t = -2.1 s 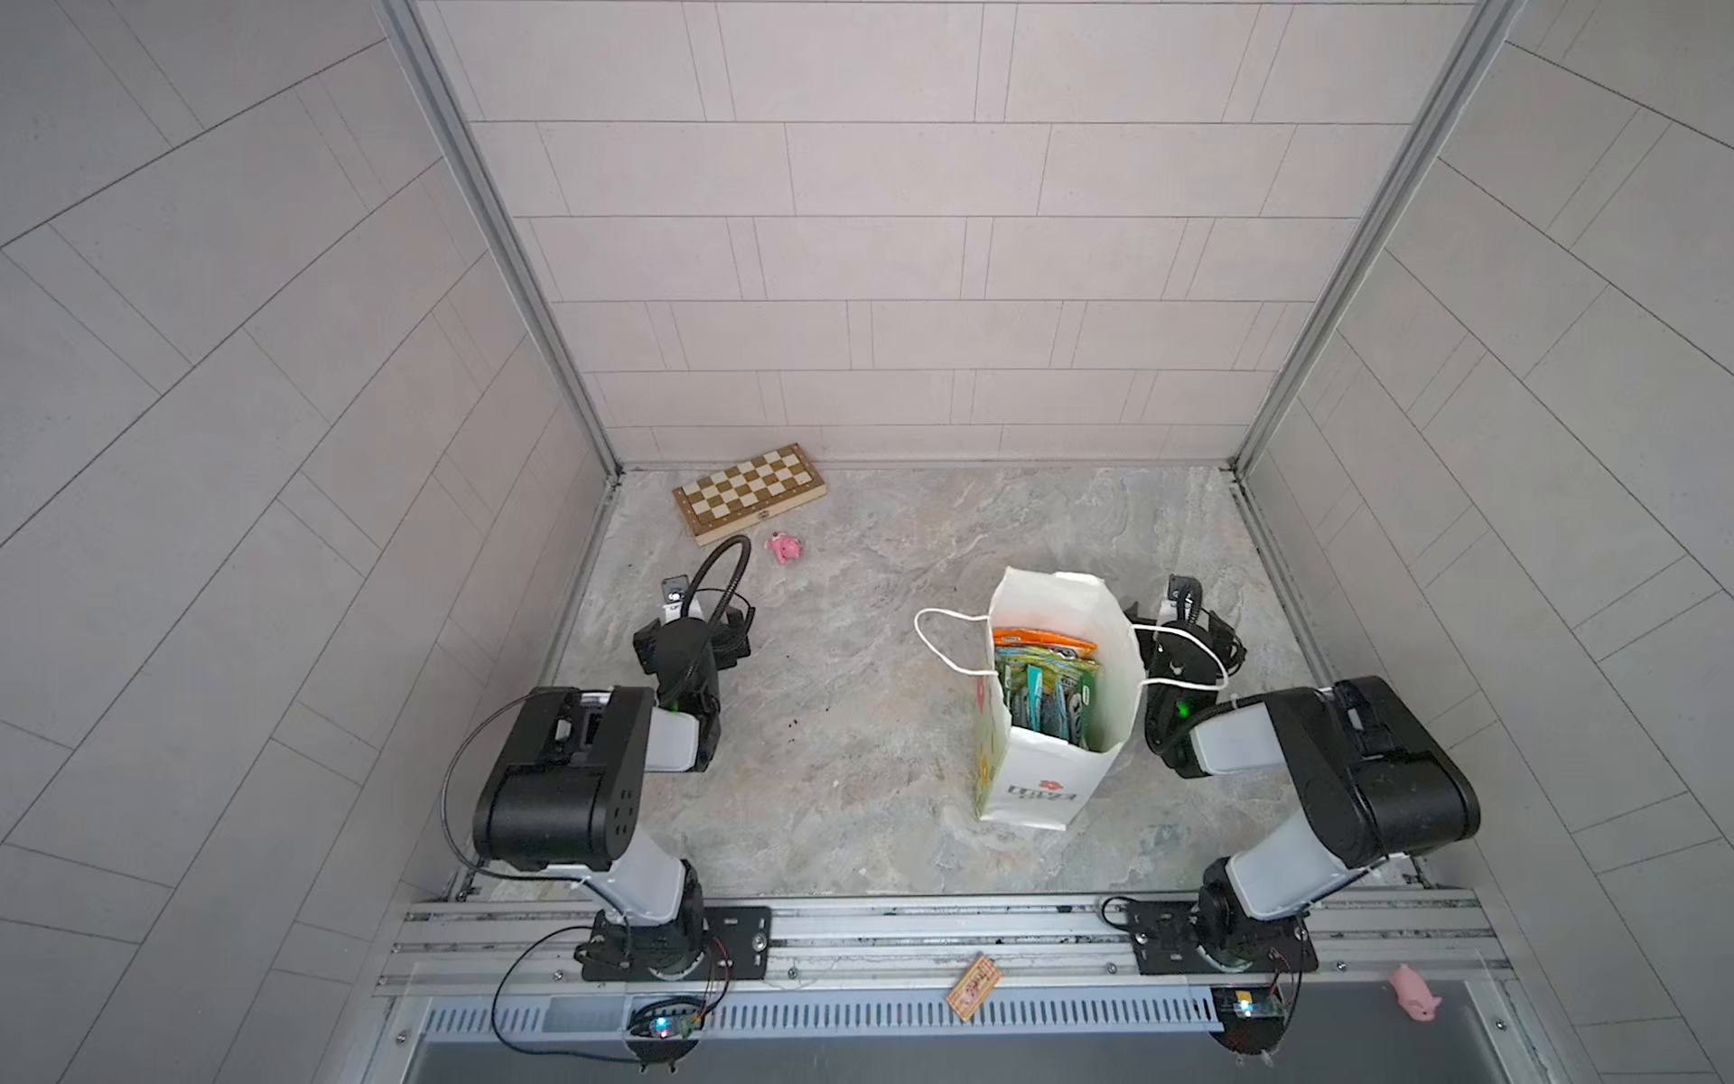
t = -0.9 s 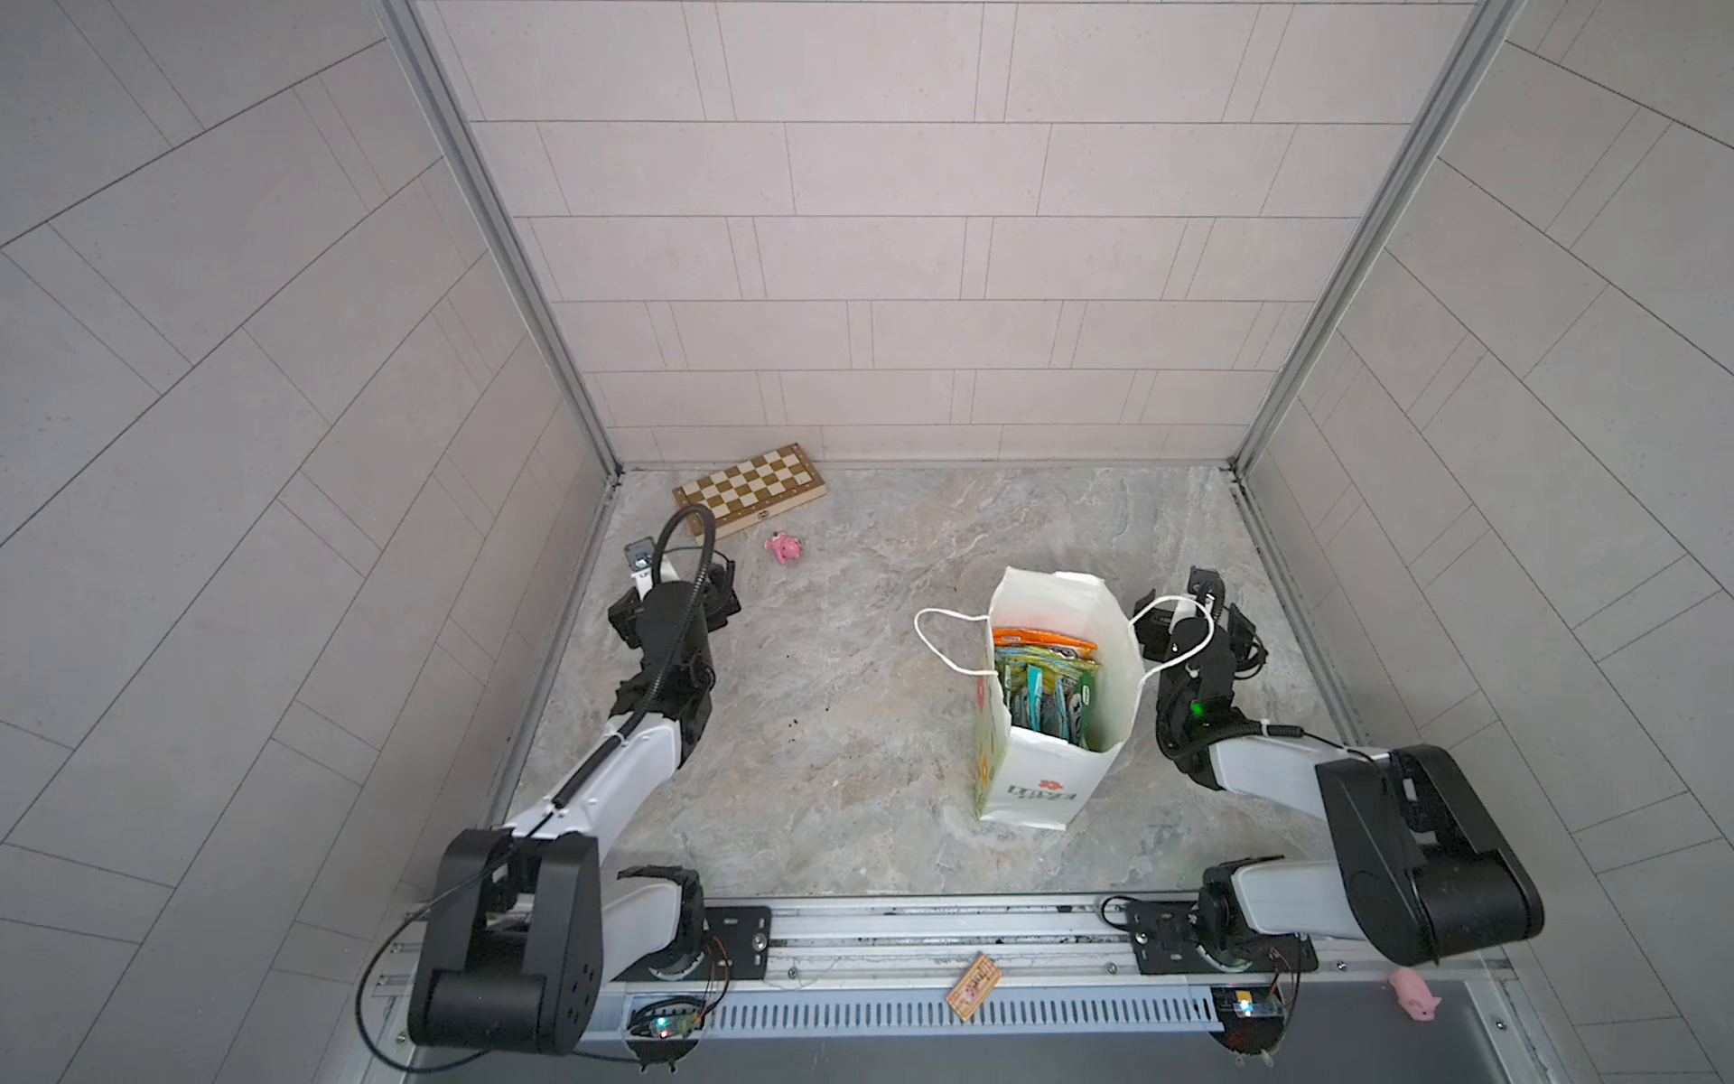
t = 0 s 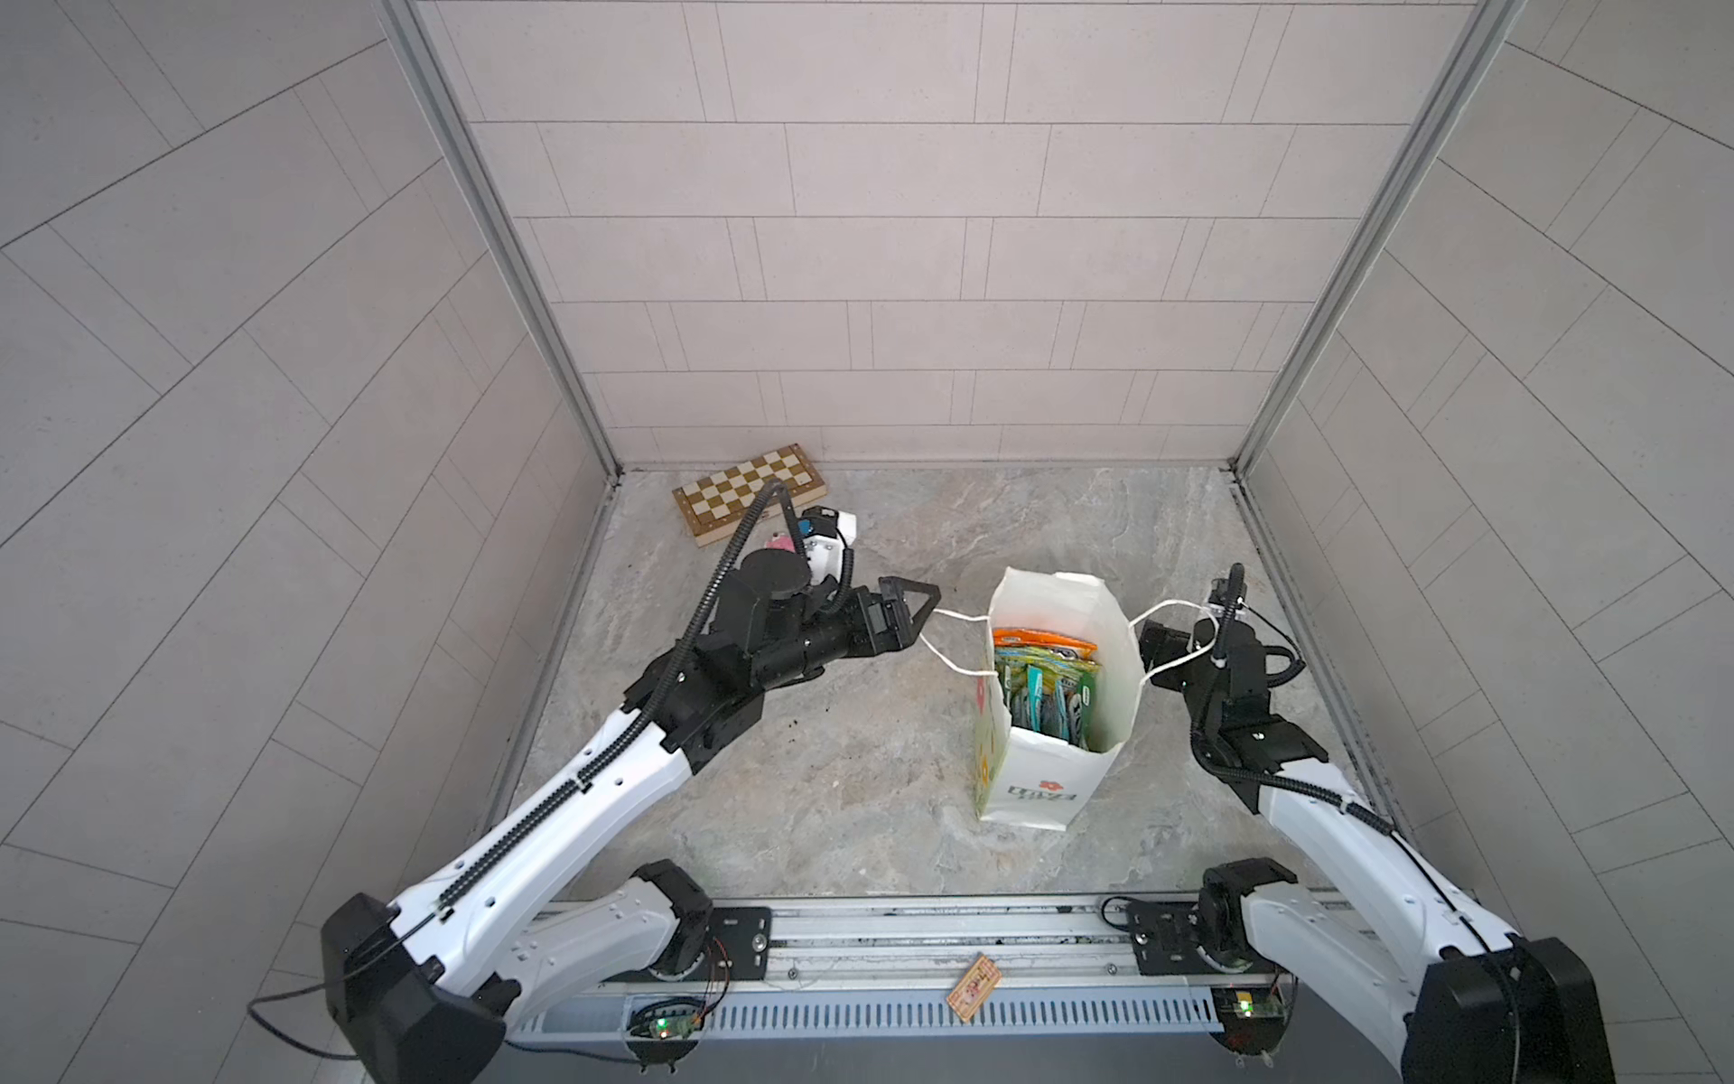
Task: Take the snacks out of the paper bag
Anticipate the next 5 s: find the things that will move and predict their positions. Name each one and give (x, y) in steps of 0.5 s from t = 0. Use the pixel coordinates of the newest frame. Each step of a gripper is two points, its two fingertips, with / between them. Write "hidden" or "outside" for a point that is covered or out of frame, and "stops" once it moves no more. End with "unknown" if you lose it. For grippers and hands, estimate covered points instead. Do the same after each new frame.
white paper bag: (1051, 699) (1051, 699) (1051, 699) (1020, 688) (957, 663) (907, 636) (868, 606) (849, 583) (854, 601) (860, 620) (866, 640)
green and yellow snack packet: (1046, 667) (1046, 667) (1046, 667) (1015, 655) (956, 631) (913, 611) (887, 590) (870, 577) (874, 587) (881, 599) (890, 611)
orange and pink snack packet: (1046, 645) (1046, 645) (1046, 645) (1016, 634) (958, 611) (918, 593) (901, 576) (887, 564) (892, 578) (900, 591) (909, 603)
left gripper: (937, 596)/(918, 580) (978, 604)/(965, 588) (973, 604)/(967, 599) (943, 583)/(937, 578) (890, 549)/(884, 544) (856, 515)/(850, 510) (854, 482)/(849, 477) (858, 478)/(852, 473) (865, 512)/(859, 506) (876, 531)/(871, 526) (890, 543)/(884, 538)
right gripper: (1130, 642)/(1143, 621) (1127, 645)/(1138, 623) (1124, 645)/(1135, 623) (1100, 664)/(1107, 642) (1052, 682)/(1051, 658) (977, 696)/(969, 672) (901, 692)/(893, 668) (876, 676)/(869, 651) (936, 683)/(932, 657) (967, 670)/(961, 642) (984, 646)/(971, 618)

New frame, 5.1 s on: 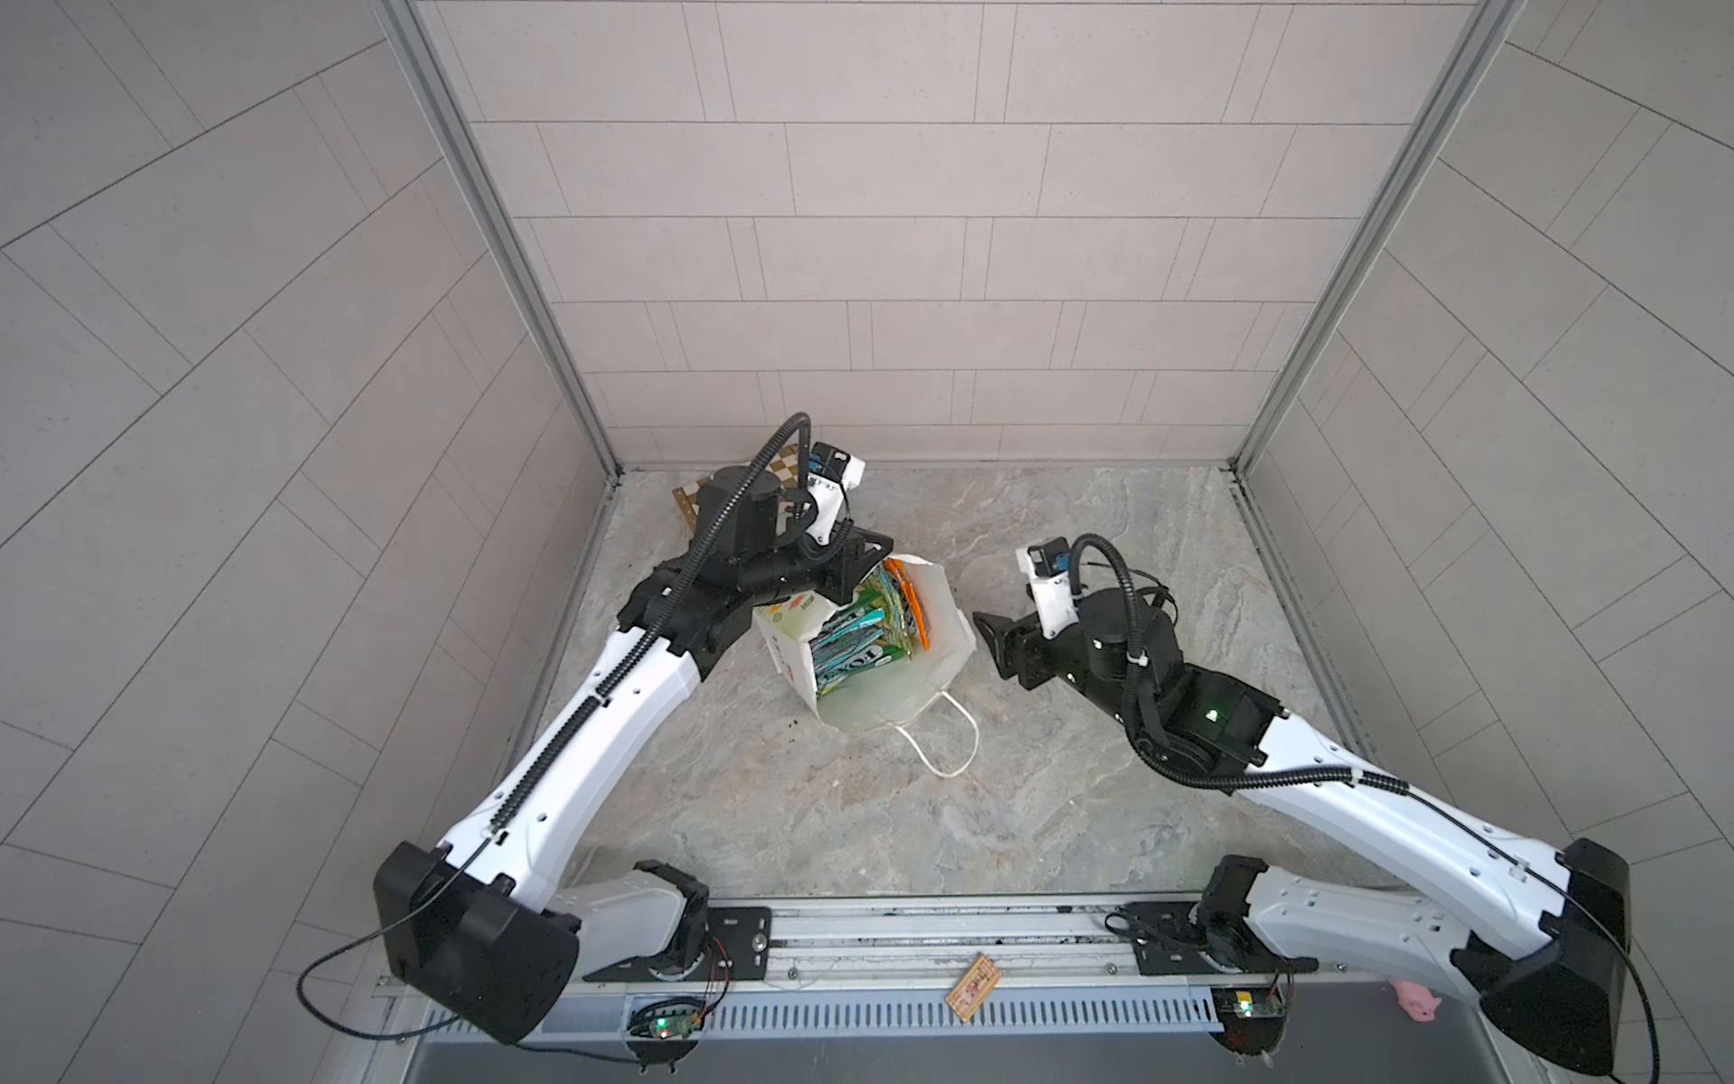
green and yellow snack packet: (891, 612) (885, 606) (880, 606) (877, 606) (874, 604) (873, 604) (876, 602) (888, 605) (905, 608) (925, 602) (956, 586)
right gripper: (986, 642)/(973, 615) (911, 678)/(896, 652) (886, 672)/(874, 647) (876, 657)/(867, 631) (863, 640)/(860, 618) (861, 626)/(861, 615) (876, 633)/(876, 622) (896, 638)/(896, 627) (923, 640)/(923, 629) (958, 635)/(958, 625) (1002, 624)/(1002, 614)

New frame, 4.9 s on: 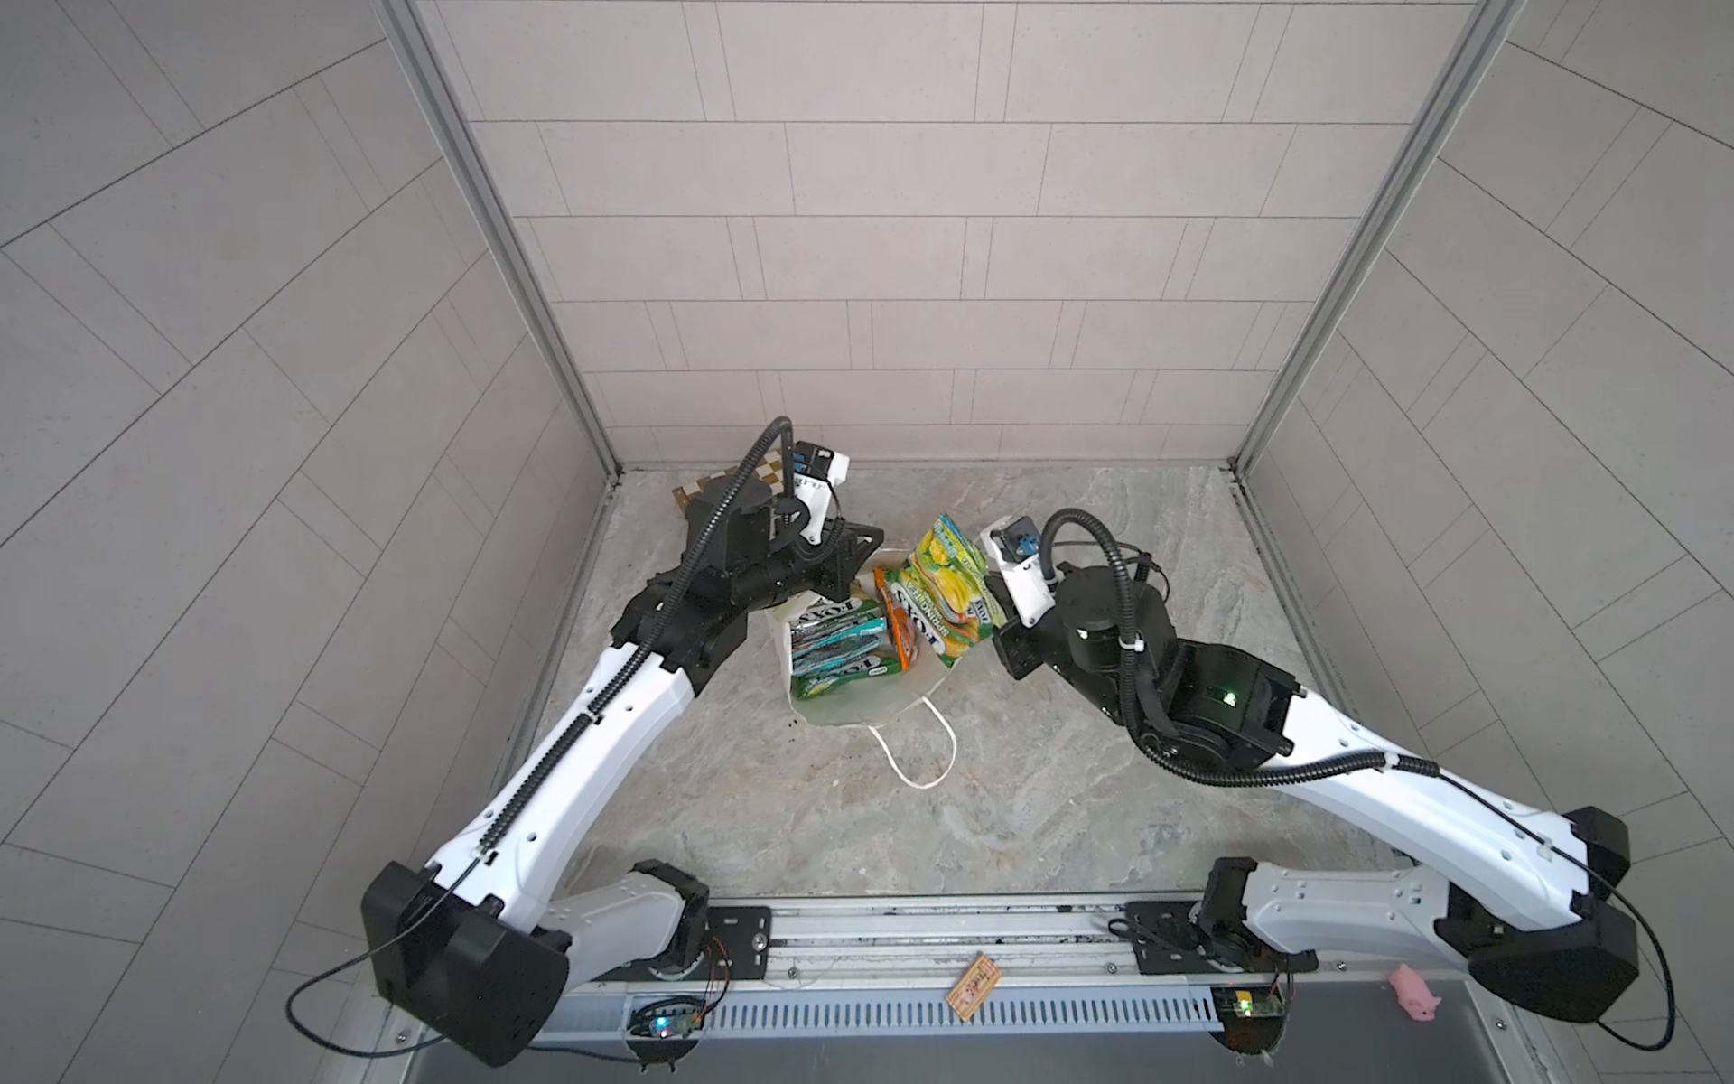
green and yellow snack packet: (946, 588) (1021, 575) (1065, 606) (1052, 610) (1019, 589) stops
right gripper: (992, 629)/(992, 618) (1070, 596)/(1070, 585) (1076, 608)/(1076, 597) (1042, 598)/(1042, 587) (1028, 575)/(1029, 561) (1054, 575)/(1058, 556) (1065, 582)/(1067, 559) (1017, 615)/(1006, 590) (927, 658)/(910, 633) (876, 676)/(865, 651) (877, 667)/(867, 643)

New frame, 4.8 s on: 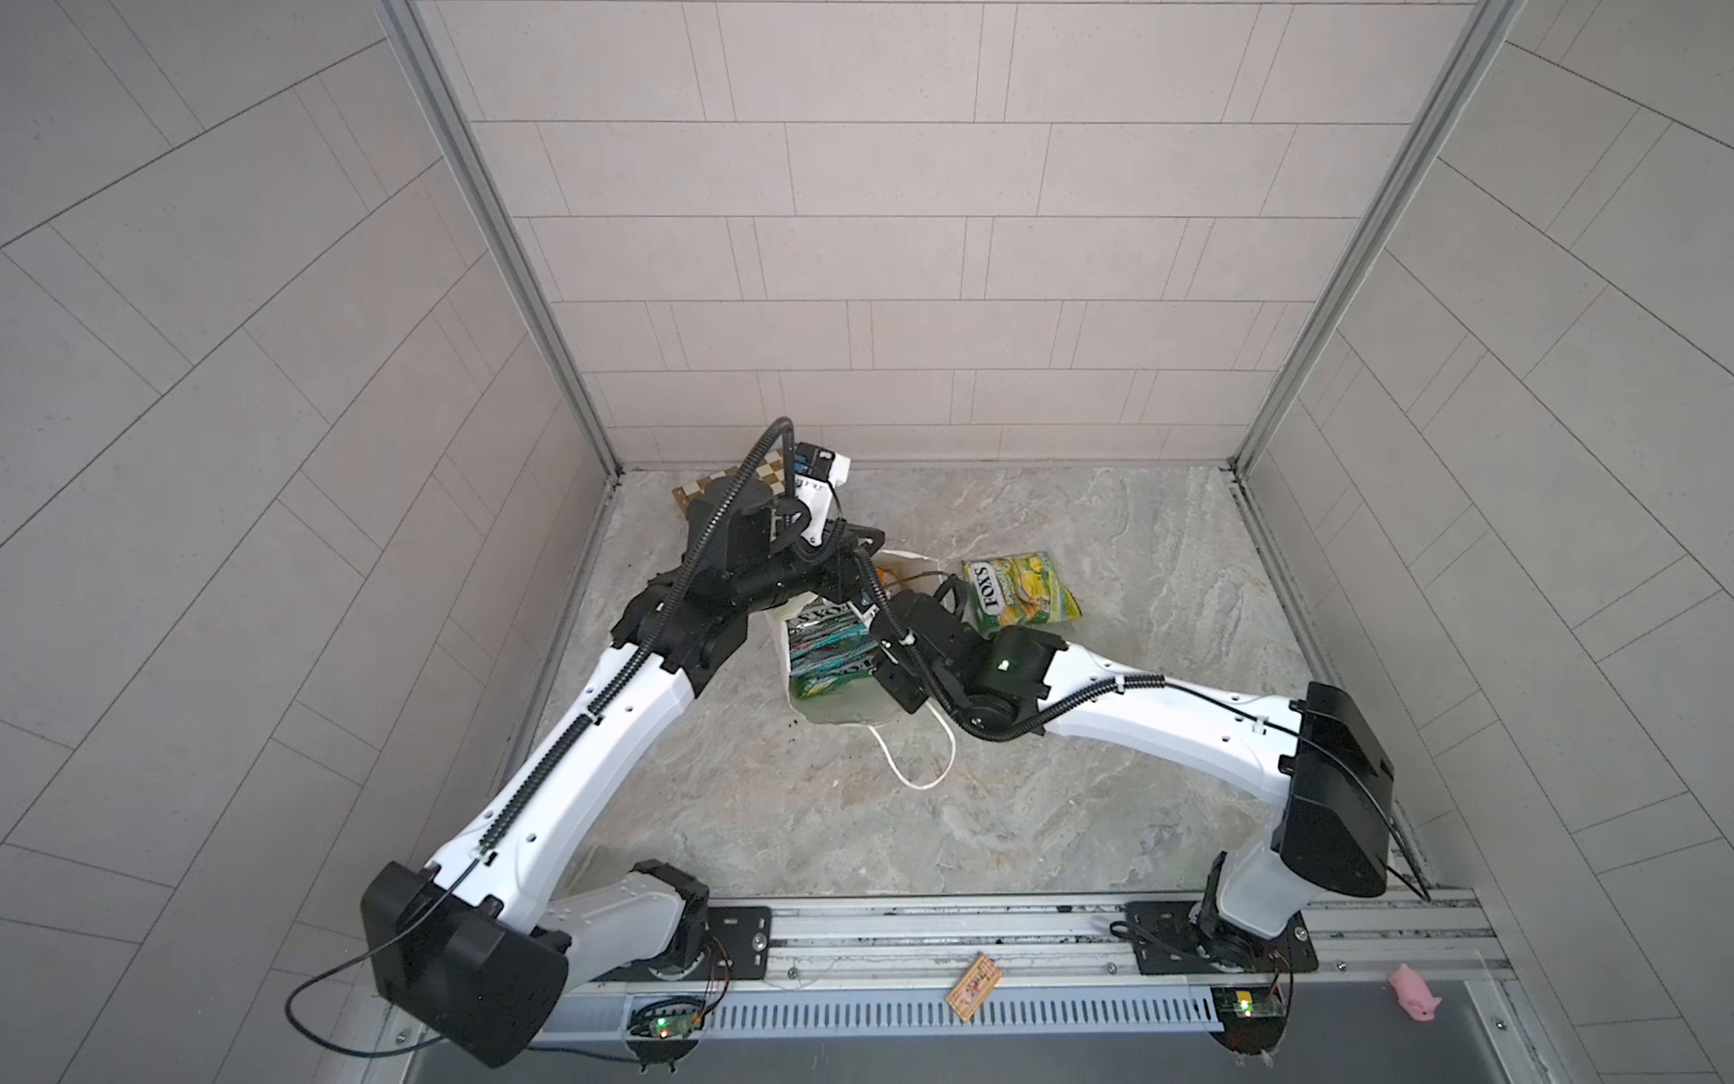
orange and pink snack packet: (894, 615) (892, 615) (884, 608) (876, 597) (871, 592) (872, 591) (885, 595) (893, 590) (935, 556) (1014, 519) (1130, 499)
right gripper: (878, 672)/(867, 648) (875, 662)/(867, 638) (865, 644)/(859, 617) (864, 625)/(861, 600) (860, 617)/(859, 603) (868, 620)/(868, 609) (891, 627)/(891, 616) (912, 616)/(912, 605) (970, 570)/(970, 559) (1056, 532)/(1056, 521) (1158, 527)/(1158, 516)

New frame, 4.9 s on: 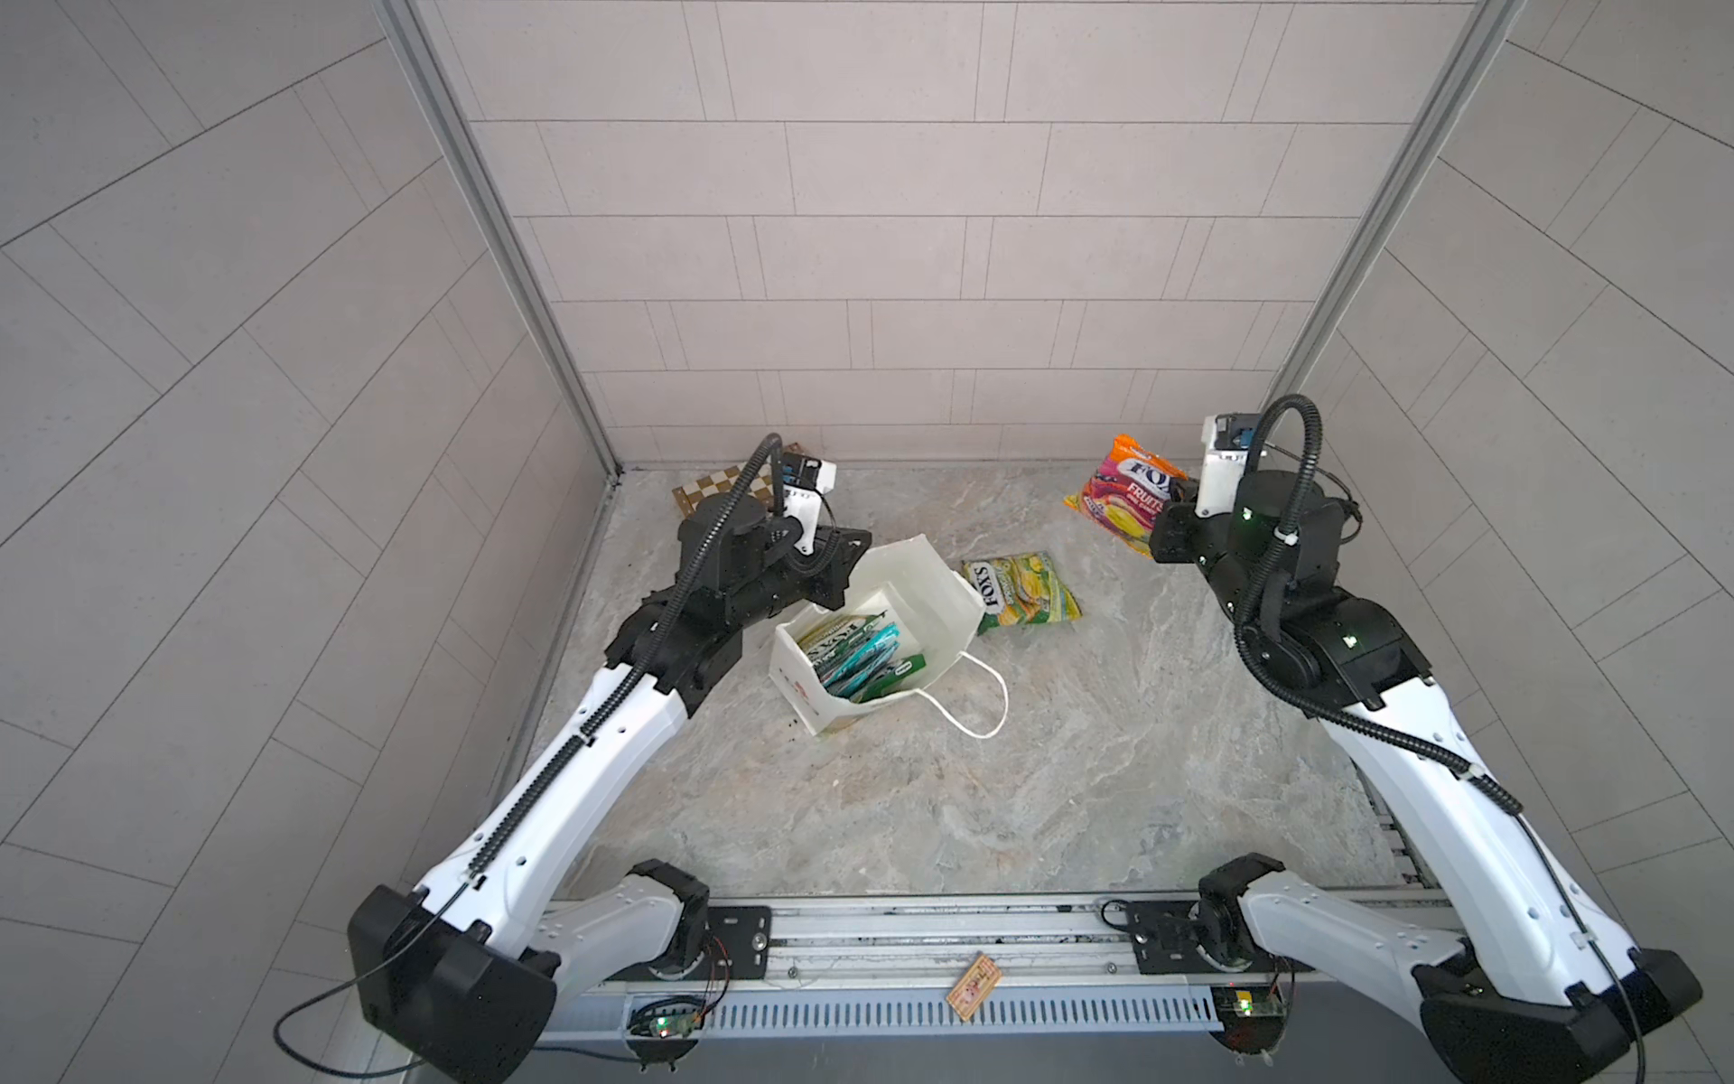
white paper bag: (875, 634) (875, 634) (875, 634) (874, 634) (872, 634) (872, 634) (869, 630) (864, 623) (829, 595) (824, 593) (834, 610)
orange and pink snack packet: (1130, 496) (1132, 516) (1132, 536) (1141, 556) (1146, 575) stops
left gripper: (872, 539)/(867, 534) (872, 539)/(867, 534) (872, 539)/(867, 534) (872, 539)/(867, 534) (872, 539)/(867, 534) (874, 541)/(869, 535) (872, 525)/(867, 519) (867, 496)/(862, 491) (868, 492)/(863, 487) (873, 529)/(867, 523) (889, 554)/(884, 549)
right gripper: (1160, 526)/(1160, 515) (1149, 534)/(1149, 523) (1141, 541)/(1141, 531) (1158, 556)/(1158, 545) (1170, 579)/(1175, 560) (1126, 601)/(1136, 577) (1028, 647)/(1035, 623) (908, 710)/(908, 686) (866, 693)/(863, 669) (895, 684)/(887, 658) (932, 689)/(922, 663)

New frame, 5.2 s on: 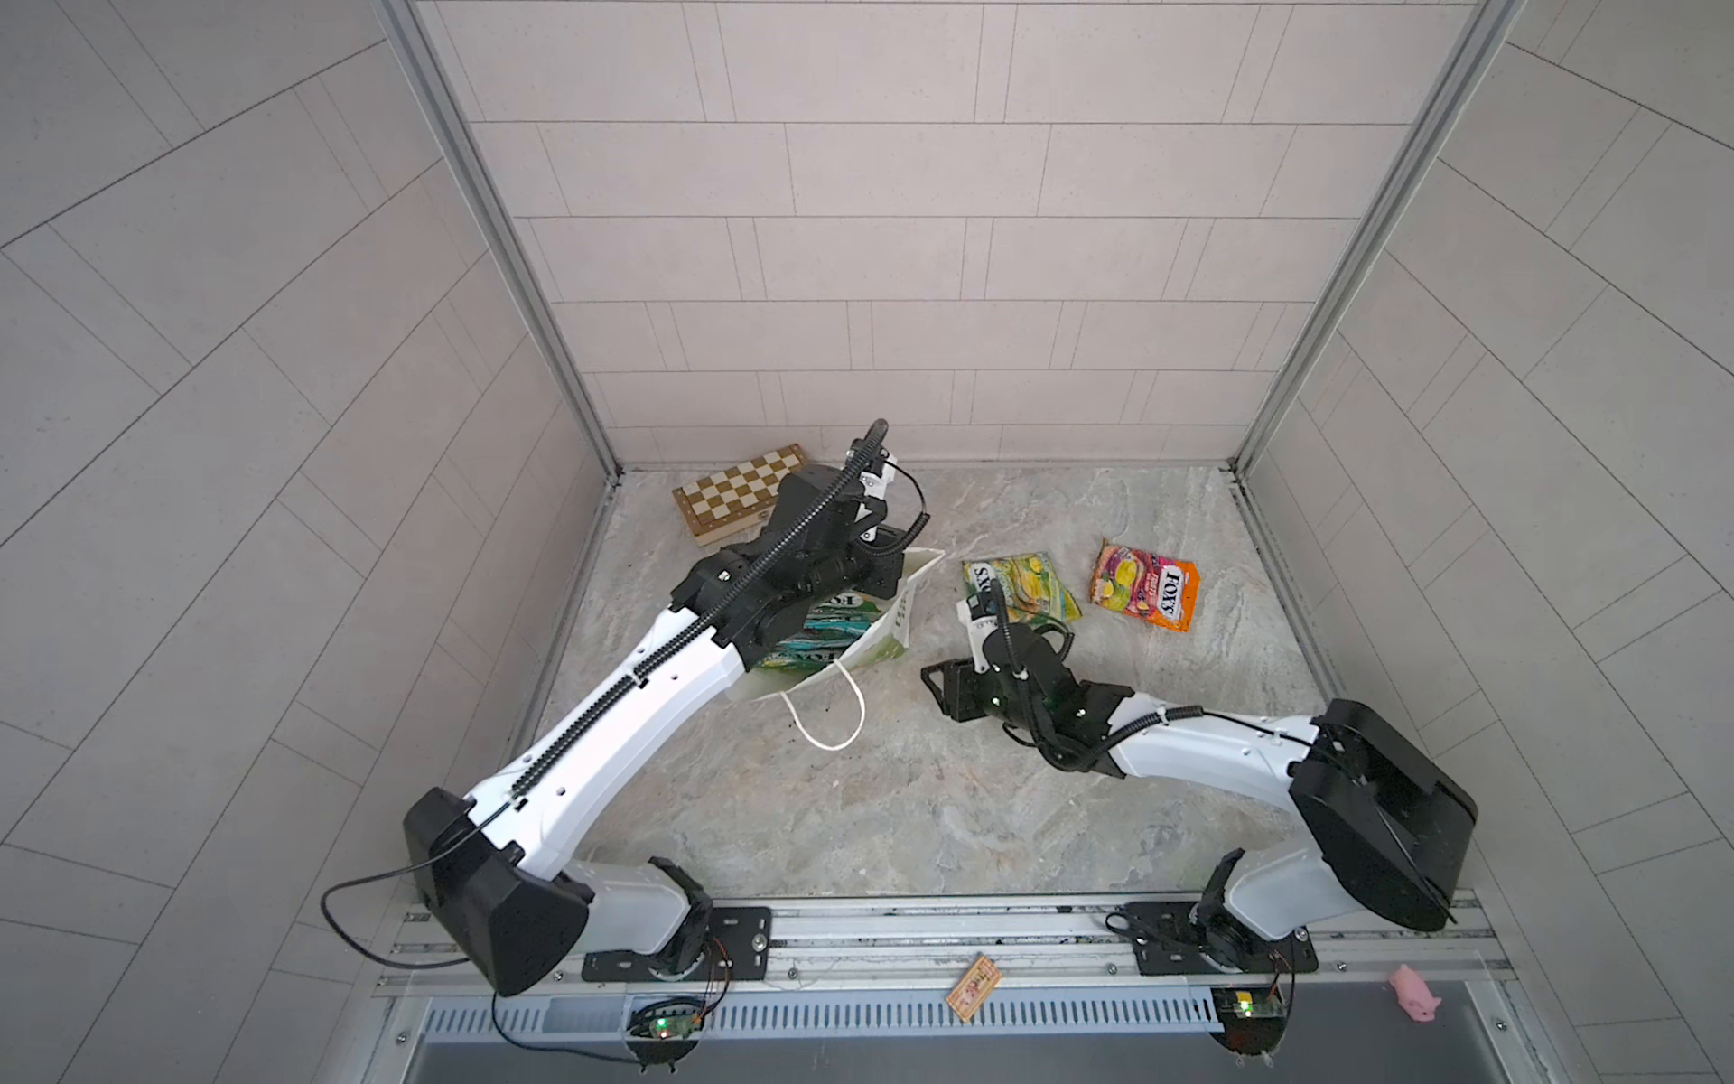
white paper bag: (840, 615) (835, 612) (832, 621) (843, 627) (853, 639) (853, 637) (854, 637) (865, 634) (876, 639) stops
right gripper: (932, 694)/(921, 669) (883, 718)/(870, 694) (902, 667)/(910, 642) (928, 651)/(932, 624) (968, 641)/(956, 615) (937, 679)/(921, 654) (925, 671)/(906, 646) (937, 648)/(928, 624) (963, 618)/(955, 593) (975, 622)/(967, 597) (935, 677)/(916, 653)

